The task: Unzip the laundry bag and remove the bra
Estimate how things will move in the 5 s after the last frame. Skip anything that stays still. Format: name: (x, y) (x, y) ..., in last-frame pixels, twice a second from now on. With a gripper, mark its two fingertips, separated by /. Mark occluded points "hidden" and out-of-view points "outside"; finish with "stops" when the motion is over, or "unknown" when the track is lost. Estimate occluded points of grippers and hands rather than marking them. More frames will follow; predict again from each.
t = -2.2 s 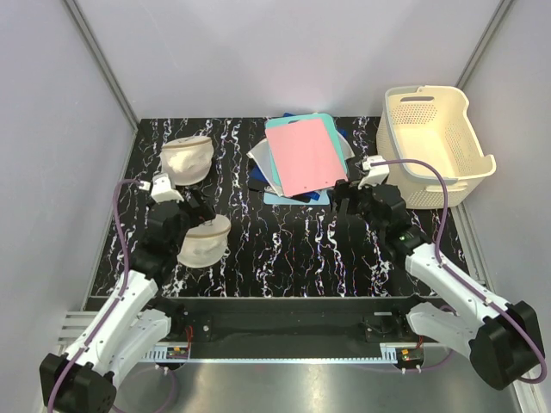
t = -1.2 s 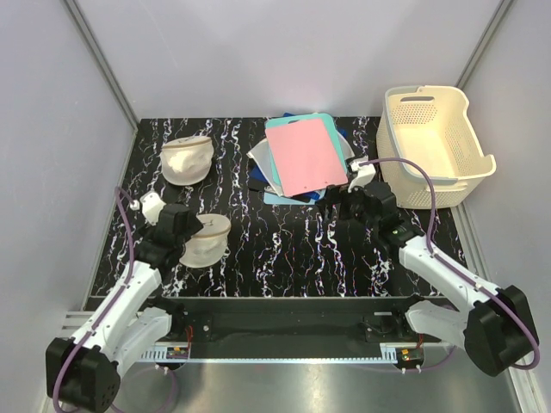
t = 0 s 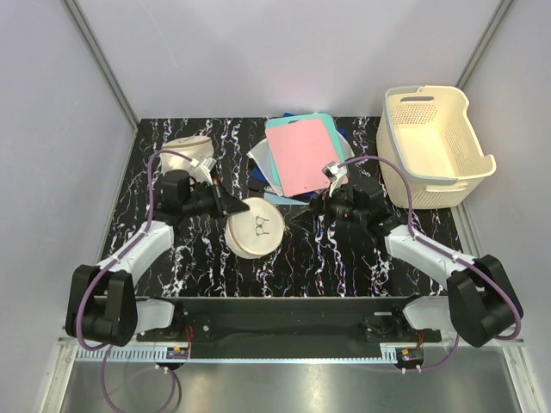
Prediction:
round white mesh laundry bag with bra emblem: (254, 228) (266, 242) (270, 246) (272, 234) (281, 218) (285, 214) (285, 213) (286, 212) (284, 211) stops
robot's left gripper: (248, 206)/(248, 206) (267, 223)/(267, 223) (268, 226)/(273, 227) (253, 213)/(268, 214) (241, 234)/(256, 231) (259, 231)/(270, 226) (270, 228)/(272, 227) (271, 217)/(271, 217) stops
robot's right gripper: (291, 220)/(305, 208) (286, 225)/(297, 213) (281, 227)/(281, 227) (288, 210)/(288, 210) (300, 201)/(300, 201) (301, 199)/(301, 199) (301, 199)/(301, 199) (304, 204)/(315, 207) (297, 220)/(309, 218) (290, 234)/(298, 231) (289, 236)/(295, 234)

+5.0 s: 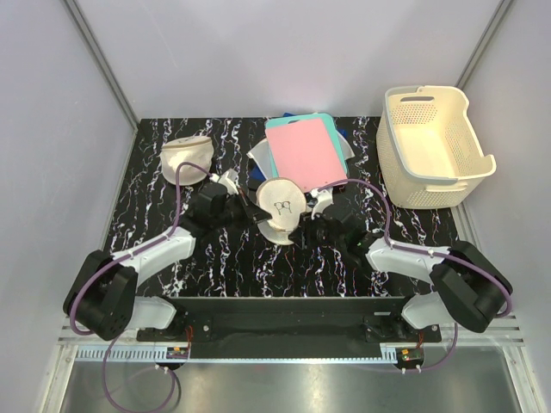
robot's left gripper: (270, 215)/(270, 215) (269, 213)/(269, 213) (260, 211)/(260, 211) (256, 211)/(256, 211) (256, 200)/(270, 197) (250, 220)/(266, 218) (260, 221)/(269, 218) (266, 219)/(266, 219) (262, 216)/(262, 216) (255, 215)/(255, 215) (259, 203)/(261, 203)
robot's right gripper: (289, 236)/(295, 234) (293, 235)/(293, 235) (295, 231)/(295, 231) (298, 229)/(298, 229) (294, 232)/(294, 232) (286, 238)/(286, 238) (276, 237)/(276, 237) (276, 239)/(276, 239) (279, 237)/(279, 237) (286, 235)/(286, 235) (284, 235)/(284, 235)

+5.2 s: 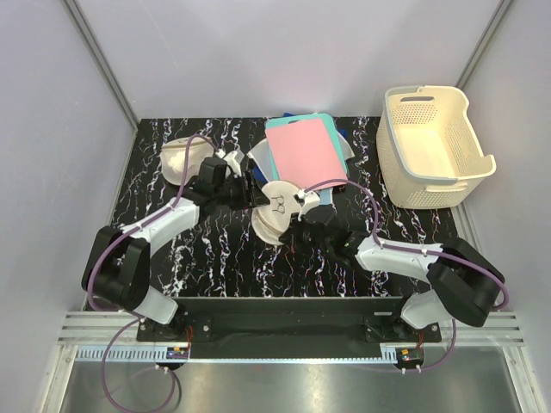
robot's left gripper: (256, 203)/(269, 201) (239, 213)/(256, 210) (253, 221)/(263, 219) (261, 218)/(261, 218) (255, 213)/(255, 213) (248, 212)/(248, 212) (260, 200)/(260, 200) (246, 202)/(262, 200) (249, 222)/(261, 220) (257, 220)/(257, 220) (255, 215)/(255, 215)
robot's right gripper: (281, 238)/(281, 238) (272, 233)/(272, 233) (266, 238)/(266, 238) (266, 238)/(266, 238) (268, 236)/(268, 236) (277, 235)/(277, 235) (276, 237)/(276, 237) (268, 236)/(268, 236) (264, 236)/(264, 236) (264, 235)/(264, 235) (269, 235)/(269, 235)

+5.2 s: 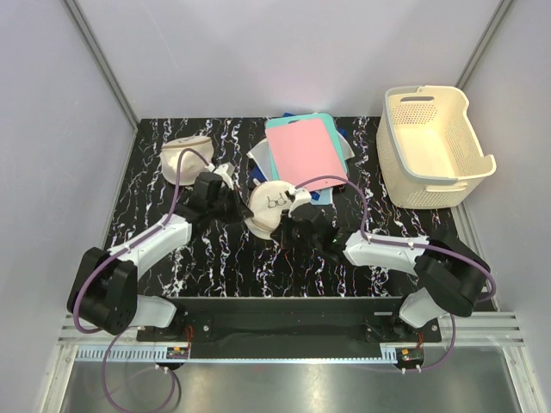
robot's left gripper: (252, 213)/(252, 213) (253, 205)/(253, 205) (244, 204)/(260, 202) (252, 219)/(258, 218) (258, 217)/(258, 217) (252, 214)/(252, 214) (248, 211)/(248, 211) (251, 204)/(251, 204) (238, 204)/(257, 200) (251, 220)/(257, 218) (256, 216)/(256, 216)
robot's right gripper: (273, 235)/(273, 235) (276, 234)/(276, 234) (267, 237)/(267, 237) (260, 236)/(260, 236) (261, 236)/(261, 236) (264, 235)/(264, 235) (270, 235)/(270, 235) (270, 235)/(270, 235) (260, 233)/(260, 233) (254, 232)/(254, 232) (254, 232)/(254, 232)

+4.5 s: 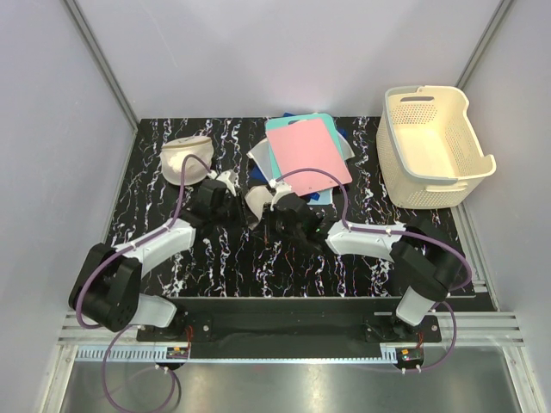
robot's left gripper: (251, 220)/(257, 219) (256, 216)/(256, 216) (250, 211)/(251, 211) (245, 211)/(255, 209) (239, 220)/(251, 218) (242, 222)/(249, 220) (248, 222)/(248, 222) (243, 216)/(244, 216) (239, 214)/(245, 213) (235, 217)/(243, 215) (242, 218)/(242, 218)
robot's right gripper: (254, 232)/(254, 232) (254, 232)/(254, 232) (263, 240)/(263, 240) (264, 241)/(264, 241) (257, 239)/(257, 239) (247, 233)/(247, 233) (248, 235)/(248, 235) (254, 239)/(254, 239) (258, 240)/(258, 240) (254, 238)/(254, 238) (250, 236)/(250, 236)

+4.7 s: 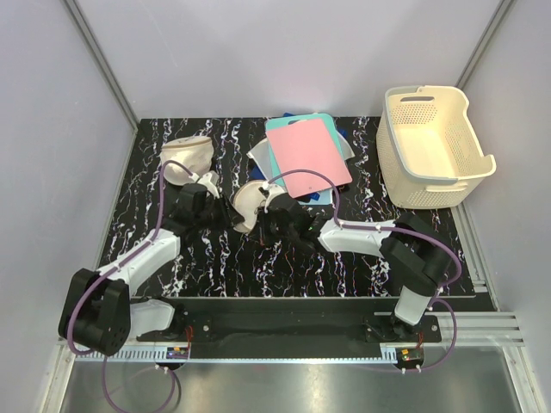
round white mesh laundry bag with bra emblem: (251, 206) (252, 208) (256, 209) (258, 207) (260, 205) (265, 207) (265, 209) (264, 210) (264, 211) stops
robot's left gripper: (238, 220)/(243, 218) (242, 218)/(242, 218) (240, 217)/(240, 217) (239, 217)/(239, 217) (241, 217)/(241, 217) (251, 223)/(254, 222) (223, 214)/(245, 208) (192, 199)/(218, 193) (189, 205)/(216, 199) stops
robot's right gripper: (250, 236)/(250, 236) (251, 236)/(251, 236) (260, 242)/(260, 242) (276, 234)/(276, 234) (279, 227)/(279, 227) (288, 222)/(288, 222) (297, 210)/(313, 207) (259, 191)/(272, 187) (248, 196)/(259, 193) (245, 204)/(254, 202) (240, 208)/(247, 206)

